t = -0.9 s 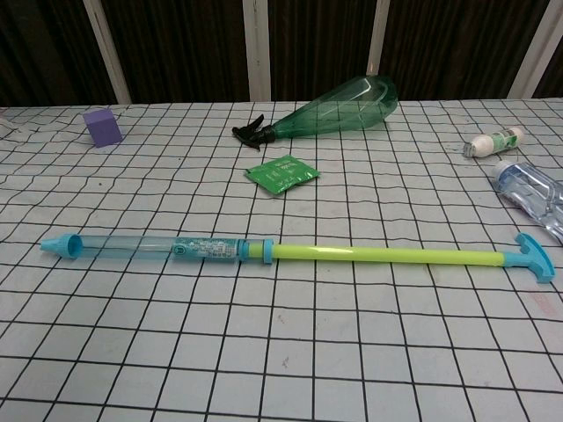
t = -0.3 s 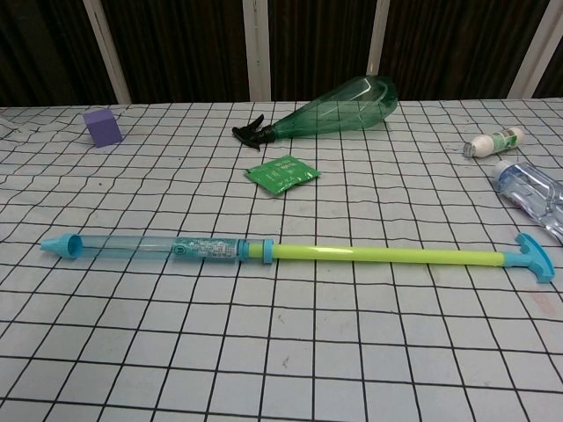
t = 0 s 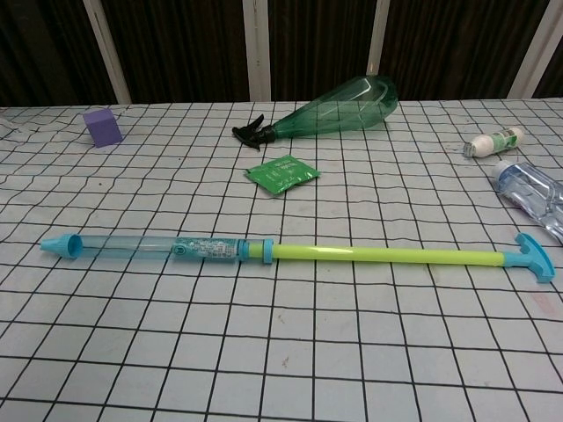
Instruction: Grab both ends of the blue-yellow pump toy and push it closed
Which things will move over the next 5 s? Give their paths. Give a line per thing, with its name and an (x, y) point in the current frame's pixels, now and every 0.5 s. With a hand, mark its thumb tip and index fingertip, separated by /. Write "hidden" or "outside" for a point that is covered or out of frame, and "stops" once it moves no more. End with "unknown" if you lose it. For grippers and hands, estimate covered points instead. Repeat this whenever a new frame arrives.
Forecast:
left robot hand: outside outside outside outside outside outside outside outside outside (0, 220)/(10, 173) (58, 238)/(70, 206)
right robot hand: outside outside (512, 272)/(491, 229) (486, 264)/(478, 233) (494, 265)/(488, 240) (502, 267)/(499, 247) (508, 268)/(505, 251) (508, 268)/(506, 251) (506, 268)/(505, 249) (507, 267)/(507, 248) (510, 267)/(510, 249)

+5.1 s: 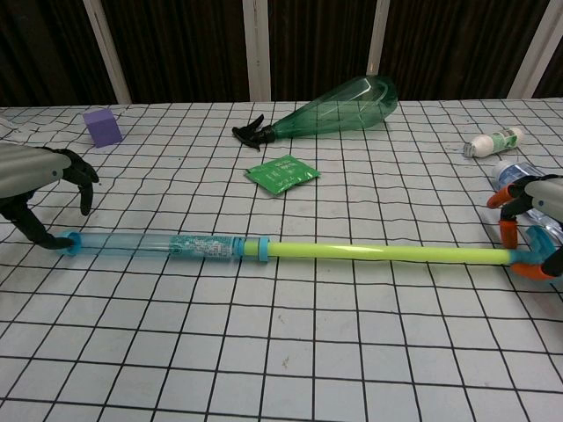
blue-yellow pump toy: (299, 250) (299, 250) (300, 244) (302, 239) (296, 233) (284, 231) (279, 236) (278, 239) (279, 242) (276, 246) (264, 255)
left robot hand: (72, 243)/(85, 214) (79, 252)/(85, 230) (79, 247)/(84, 227) (88, 248)/(93, 226) (97, 240)/(101, 219) (102, 233)/(106, 212) (110, 239)/(115, 219) (120, 244)/(124, 223) (128, 246)/(133, 225) (125, 251)/(134, 223) (97, 256)/(129, 192)
right robot hand: (511, 267)/(511, 249) (511, 267)/(510, 248) (510, 264)/(508, 245) (487, 254)/(490, 236) (467, 250)/(472, 230) (436, 254)/(441, 234) (417, 256)/(422, 236) (406, 259)/(412, 238) (398, 261)/(404, 240) (403, 264)/(402, 233) (440, 264)/(406, 186)

